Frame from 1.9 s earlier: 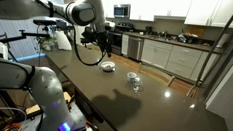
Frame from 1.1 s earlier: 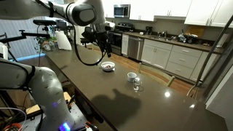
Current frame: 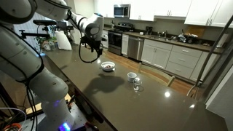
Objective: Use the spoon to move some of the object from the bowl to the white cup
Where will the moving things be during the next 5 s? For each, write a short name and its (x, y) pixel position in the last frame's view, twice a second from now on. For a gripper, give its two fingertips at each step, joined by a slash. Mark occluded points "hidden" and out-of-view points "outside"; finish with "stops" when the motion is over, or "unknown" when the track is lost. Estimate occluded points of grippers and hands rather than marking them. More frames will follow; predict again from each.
gripper: (98, 58)/(93, 53) (98, 61)/(93, 56) (97, 61)/(94, 55) (95, 59)/(93, 53) (94, 63)/(91, 57) (94, 65)/(91, 60) (95, 64)/(92, 59) (95, 61)/(93, 55) stops

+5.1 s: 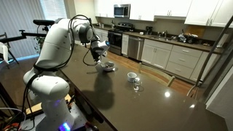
gripper: (95, 61)/(92, 55) (96, 60)/(93, 54) (97, 60)/(94, 55) (99, 62)/(95, 56) (100, 62)/(95, 57) (101, 64)/(97, 59) (100, 64)/(96, 59) (99, 64)/(95, 58) (97, 62)/(93, 56) stops

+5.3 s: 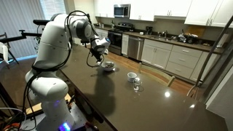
gripper: (97, 62)/(92, 57) (97, 64)/(92, 59) (98, 66)/(93, 61) (100, 68)/(94, 64) (103, 68)/(97, 66) (105, 69)/(99, 67) (107, 70)/(101, 68) (109, 70)/(103, 68) stops

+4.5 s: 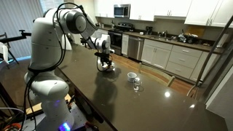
gripper: (109, 69)/(103, 66) (108, 69)/(103, 66) (109, 69)/(104, 66) (110, 69)/(106, 66) (111, 69)/(107, 66) (111, 70)/(108, 66) (111, 70)/(108, 65) (109, 67)/(106, 61) (104, 62)/(101, 56) (98, 64)/(96, 57) (95, 67)/(93, 61)

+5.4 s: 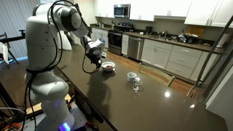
gripper: (96, 69)/(92, 64) (101, 69)/(95, 67) (106, 69)/(100, 68) (108, 69)/(102, 67) (109, 70)/(104, 69) (111, 71)/(106, 69) (110, 70)/(105, 67) (111, 68)/(107, 64) (110, 68)/(106, 63) (111, 69)/(107, 64) (112, 71)/(108, 65)

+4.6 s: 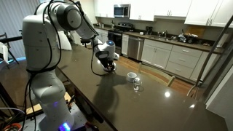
gripper: (111, 70)/(107, 65) (112, 70)/(109, 64) (113, 70)/(109, 63) (113, 68)/(110, 61) (113, 69)/(111, 62) (113, 68)/(111, 61) (112, 68)/(110, 61) (112, 66)/(111, 62) (111, 64)/(111, 64) stops

